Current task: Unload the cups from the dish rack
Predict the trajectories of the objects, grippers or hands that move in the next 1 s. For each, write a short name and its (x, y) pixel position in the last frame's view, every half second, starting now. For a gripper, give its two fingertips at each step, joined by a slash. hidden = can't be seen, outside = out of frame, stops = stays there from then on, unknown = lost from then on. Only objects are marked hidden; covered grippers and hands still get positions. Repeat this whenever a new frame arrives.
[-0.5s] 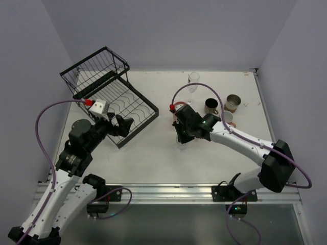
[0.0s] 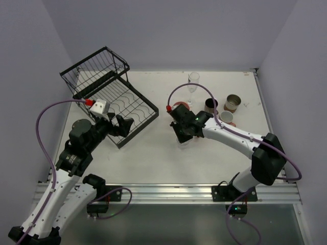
robot's left gripper: (115, 114)/(132, 119) (113, 113)/(131, 119) (100, 102)/(120, 106)
robot's right gripper: (180, 140)/(181, 140) (173, 139)/(185, 133) (213, 118)/(229, 111)

